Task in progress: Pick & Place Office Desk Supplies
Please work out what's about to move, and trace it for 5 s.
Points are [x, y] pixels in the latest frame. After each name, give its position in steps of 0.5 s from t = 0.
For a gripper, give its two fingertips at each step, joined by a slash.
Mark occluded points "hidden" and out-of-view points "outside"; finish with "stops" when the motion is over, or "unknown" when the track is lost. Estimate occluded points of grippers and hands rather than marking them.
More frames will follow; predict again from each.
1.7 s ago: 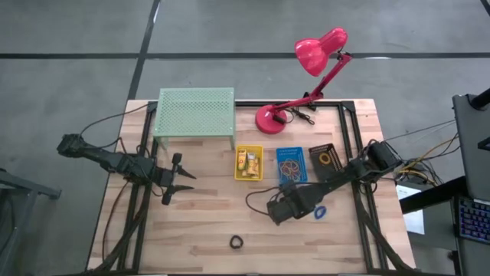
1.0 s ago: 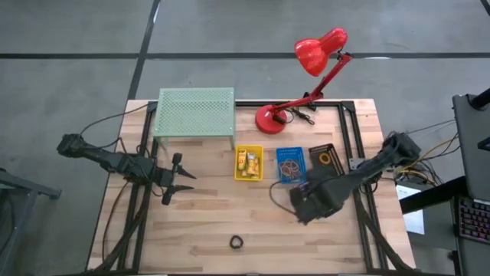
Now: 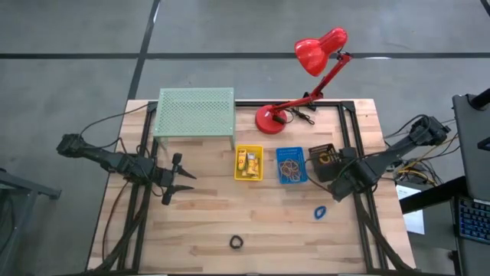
robot's right gripper: [336, 167]/[337, 167] [333, 167]/[334, 167] [332, 161]/[333, 160] [327, 162]/[328, 161] [323, 167]/[324, 167] [321, 167]/[325, 165] [317, 167]/[322, 164] [307, 170]/[312, 168] [311, 199]/[315, 198] [312, 217]/[316, 215] [309, 221]/[313, 220]

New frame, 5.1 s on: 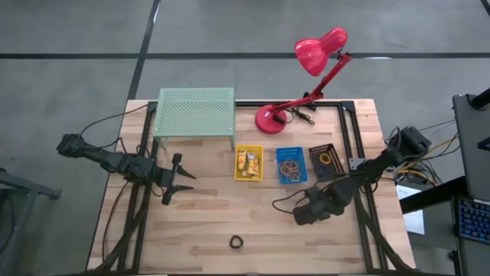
robot's right gripper: [309, 221]/[312, 220] [314, 217]/[317, 216] [312, 214]/[315, 213] [314, 216]/[317, 215] [312, 215]/[315, 215] [314, 215]/[316, 214] [314, 216]/[315, 215] [314, 219]/[315, 219] [328, 199]/[330, 199] [330, 172]/[331, 172] [329, 172]/[331, 172]

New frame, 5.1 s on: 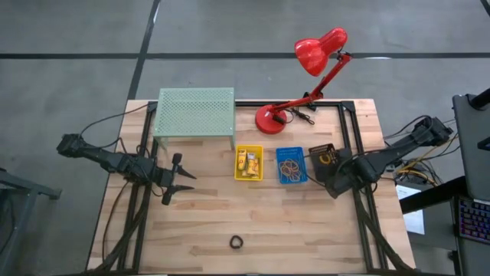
robot's right gripper: [329, 171]/[331, 171] [325, 166]/[327, 166] [321, 163]/[322, 163] [322, 168]/[324, 167] [320, 168]/[322, 168] [317, 169]/[323, 167] [316, 169]/[322, 167] [303, 159]/[309, 157] [274, 171]/[279, 167] [251, 199]/[256, 193] [237, 226]/[242, 219]

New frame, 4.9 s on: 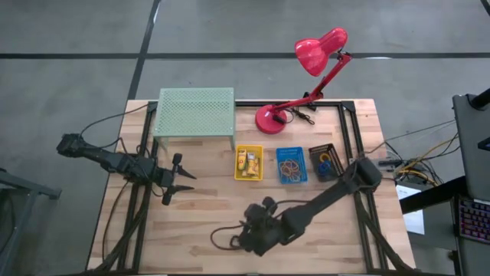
robot's right gripper: [240, 221]/[245, 214] [235, 236]/[239, 229] [236, 244]/[240, 237] [239, 242]/[243, 235] [241, 238]/[243, 236] [241, 239]/[242, 238] [234, 243]/[235, 242] [247, 236]/[248, 234] [269, 217]/[271, 216] [298, 184]/[299, 183] [325, 166]/[327, 166]

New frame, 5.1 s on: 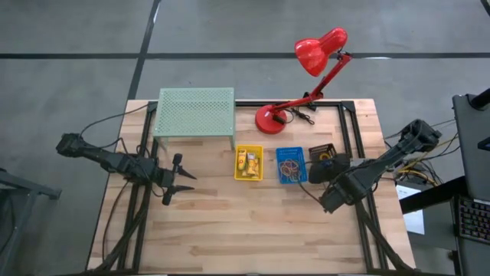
robot's right gripper: [324, 167]/[325, 167] [326, 170]/[327, 170] [328, 176]/[329, 177] [327, 177]/[328, 177] [325, 175]/[330, 176] [326, 173]/[331, 174] [304, 165]/[308, 164] [251, 182]/[254, 176] [226, 209]/[225, 202] [230, 184]/[230, 178] [268, 173]/[268, 167]

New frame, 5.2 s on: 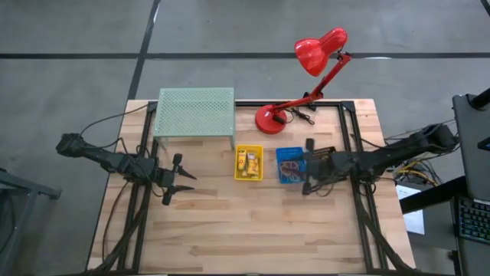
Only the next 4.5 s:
robot's right gripper: [281, 167]/[282, 161] [300, 162]/[300, 157] [303, 143]/[305, 139] [316, 147]/[319, 146] [319, 151]/[323, 150] [316, 157]/[320, 156] [312, 161]/[318, 159] [311, 158]/[317, 156] [311, 162]/[317, 159] [311, 162]/[317, 160]

